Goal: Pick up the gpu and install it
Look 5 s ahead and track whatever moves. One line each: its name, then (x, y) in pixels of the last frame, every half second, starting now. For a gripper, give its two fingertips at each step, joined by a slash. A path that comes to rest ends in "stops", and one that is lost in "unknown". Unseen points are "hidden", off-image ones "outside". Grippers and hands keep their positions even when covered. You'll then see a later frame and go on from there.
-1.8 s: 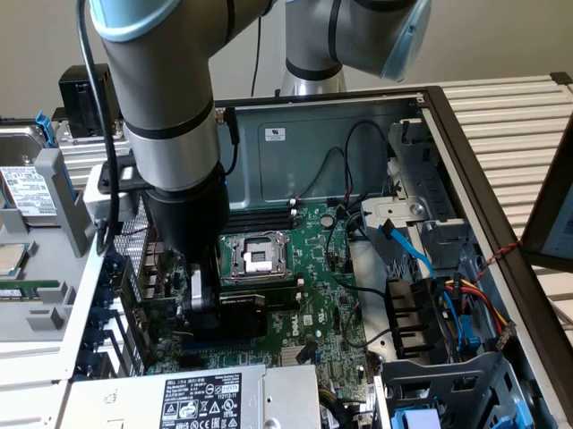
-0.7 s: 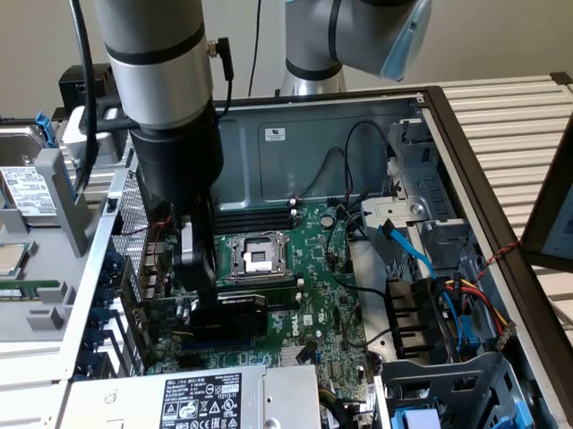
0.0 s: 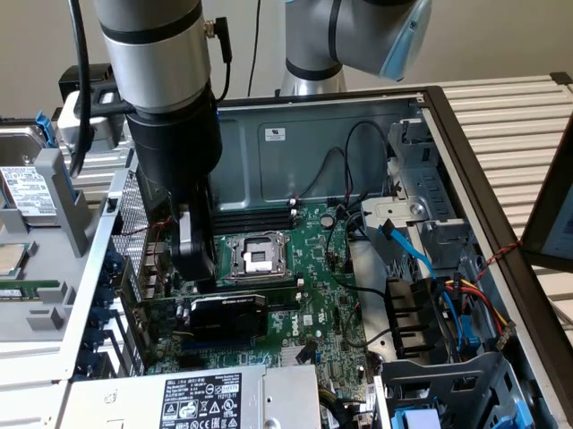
black robot gripper: (207, 291)/(209, 265) (206, 284)/(207, 273) (203, 282)/(204, 278) (199, 285)/(200, 282) (199, 285)/(200, 282) (199, 285)/(200, 282) (199, 285)/(200, 282) (197, 285)/(198, 282) (195, 286)/(196, 283) (192, 289)/(193, 285) (191, 291)/(191, 287)

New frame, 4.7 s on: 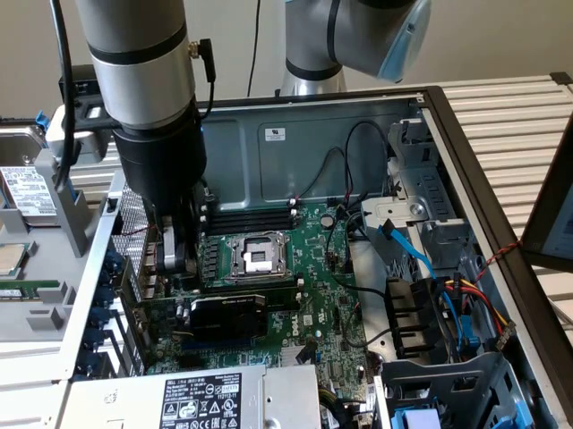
black robot gripper: (191, 290)/(192, 286) (190, 291)/(191, 288) (190, 293)/(191, 290) (190, 295)/(191, 292) (190, 297)/(191, 293) stops

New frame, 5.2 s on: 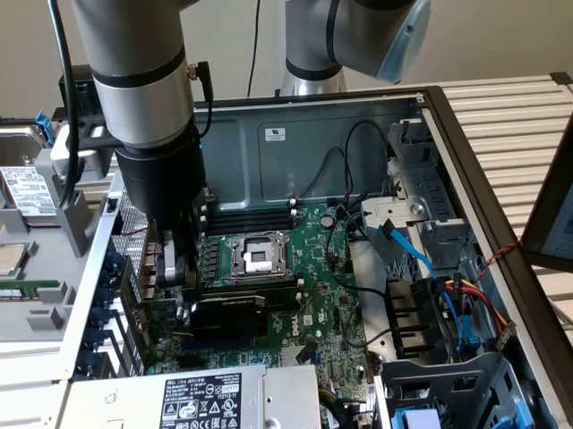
black robot gripper: (192, 301)/(192, 298) (192, 302)/(192, 298) (192, 303)/(192, 299) (192, 303)/(192, 300) (192, 303)/(193, 299) (193, 296)/(194, 292) (194, 291)/(195, 287) (200, 293)/(201, 290) (205, 296)/(206, 292) (210, 298)/(211, 295) (216, 301)/(217, 297)

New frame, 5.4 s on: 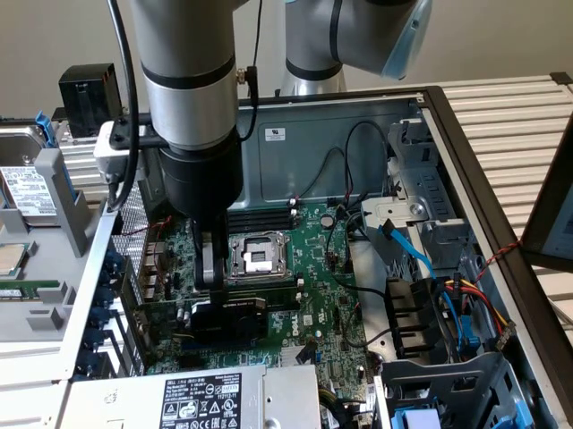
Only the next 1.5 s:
black robot gripper: (218, 304)/(218, 300) (218, 305)/(219, 302) (217, 299)/(218, 296) (214, 289)/(215, 285)

